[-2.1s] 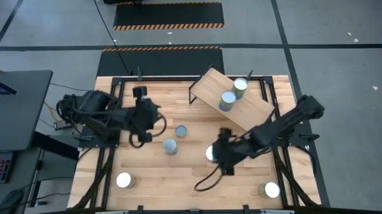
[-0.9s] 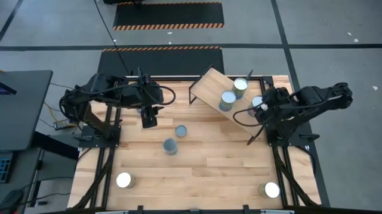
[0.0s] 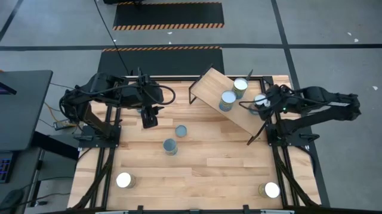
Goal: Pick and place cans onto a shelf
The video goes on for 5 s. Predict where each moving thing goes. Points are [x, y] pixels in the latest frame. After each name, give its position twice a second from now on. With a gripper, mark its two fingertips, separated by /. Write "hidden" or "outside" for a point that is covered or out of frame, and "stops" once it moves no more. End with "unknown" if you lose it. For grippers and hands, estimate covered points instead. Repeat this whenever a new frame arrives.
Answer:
tall can with orange and teal label: [258, 104] [257, 103] [259, 103] [264, 105] stops
robot's right gripper: [255, 105]/[264, 97] [253, 103]/[262, 95] [256, 105]/[264, 96] [260, 106]/[268, 97] [263, 107]/[272, 98] [263, 107]/[272, 97] [263, 108]/[271, 98] [263, 108]/[271, 97] [264, 109]/[274, 98] [262, 108]/[271, 97] [255, 96]/[264, 83]

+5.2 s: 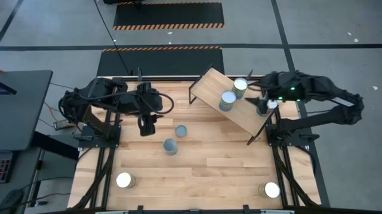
tall can with light blue label: [170, 147] [170, 147] [170, 147] [170, 147] [170, 147] [172, 147] [183, 149] [194, 152] stops
robot's left gripper: [162, 108]/[163, 116] [162, 114]/[162, 123] [156, 125]/[156, 134] [143, 133]/[144, 141] [146, 137]/[147, 144] [160, 136]/[161, 148] [179, 143]/[179, 155] [191, 146]/[190, 158] [178, 146]/[178, 157] [173, 143]/[175, 155] [173, 143]/[175, 154]
robot's right gripper: [244, 100]/[250, 85] [218, 126]/[219, 108] [216, 155]/[214, 135] [217, 168]/[213, 147] [217, 167]/[213, 147] [216, 167]/[213, 147] [216, 166]/[213, 146] [209, 162]/[207, 143] [197, 161]/[196, 143] [193, 157]/[193, 141] [192, 160]/[192, 143]

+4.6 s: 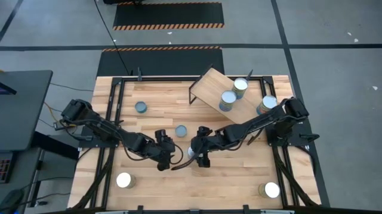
tall can with light blue label: [195, 153] [195, 153] [195, 153] [196, 153] [217, 152] [245, 129] [252, 122] [256, 121] stops
robot's left gripper: [173, 143]/[174, 155] [173, 143]/[175, 154] [173, 143]/[175, 154] [173, 143]/[175, 154] [173, 141]/[175, 152] [174, 138]/[177, 149] [175, 137]/[178, 148] [175, 137]/[178, 148] [175, 137]/[178, 148] [176, 137]/[179, 148] [177, 127]/[182, 138]
robot's right gripper: [193, 158]/[193, 141] [193, 160]/[193, 144] [193, 161]/[193, 146] [194, 161]/[194, 148] [215, 160]/[215, 145] [241, 135]/[247, 121] [250, 126]/[257, 114] [254, 125]/[261, 113] [254, 124]/[262, 110] [240, 124]/[245, 109] [221, 142]/[221, 124]

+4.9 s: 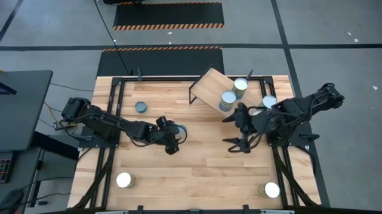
short can with yellowish label: [181, 131] [181, 131] [181, 131] [181, 131] [181, 131] [181, 131] [193, 106] [199, 99] [203, 95] stops
robot's left gripper: [176, 128]/[181, 138] [178, 124]/[184, 136] [182, 123]/[185, 135] [186, 126]/[187, 138] [183, 125]/[185, 137] [182, 128]/[183, 138] [191, 111]/[190, 122] [201, 92]/[198, 103] [208, 90]/[204, 101] [207, 89]/[204, 100] [206, 88]/[203, 99]
robot's right gripper: [223, 140]/[223, 122] [219, 147]/[218, 128] [216, 145]/[216, 127] [215, 144]/[216, 126] [217, 144]/[217, 127] [217, 144]/[217, 127] [225, 140]/[225, 124] [224, 128]/[225, 112] [219, 123]/[222, 109] stops

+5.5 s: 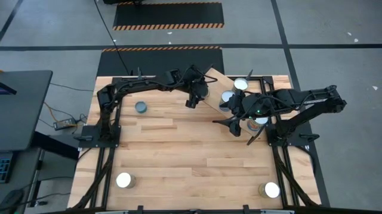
short can with teal label: [141, 108] [141, 108] [141, 108] [141, 108] [141, 108] [141, 108] [142, 108] [143, 108] [155, 117] [168, 125] [179, 129]
robot's left gripper: [207, 87]/[204, 99] [207, 87]/[204, 98] [207, 84]/[204, 98] [200, 80]/[198, 95] [163, 91]/[167, 105] [141, 103]/[150, 113] [140, 107]/[150, 114] [145, 108]/[155, 115] [169, 124]/[173, 134] [158, 120]/[163, 132] [171, 121]/[176, 133]
robot's right gripper: [217, 122]/[220, 107] [217, 122]/[220, 107] [217, 122]/[220, 107] [217, 122]/[220, 107] [218, 122]/[220, 107] [223, 138]/[223, 123] [221, 142]/[220, 126] [219, 143]/[218, 127] [216, 139]/[215, 123] [209, 143]/[208, 127] [199, 138]/[198, 123]

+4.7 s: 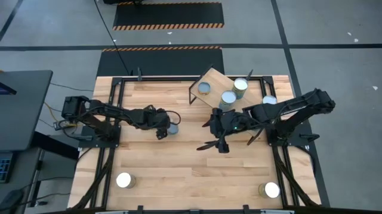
short can with teal label: [173, 128] [183, 130] hidden hidden [185, 130] hidden hidden hidden hidden hidden hidden
robot's left gripper: [159, 115]/[165, 127] [177, 125]/[180, 138] [162, 118]/[166, 131] [155, 116]/[161, 128] [156, 116]/[162, 127] stops
robot's right gripper: [205, 142]/[203, 126] [196, 139]/[195, 123] [185, 142]/[183, 127] [180, 139]/[177, 124] [185, 138]/[184, 125] [185, 136]/[185, 126] [194, 150]/[188, 140] [205, 163]/[194, 159] [200, 178]/[188, 173] [205, 174]/[192, 169] [206, 178]/[196, 164]

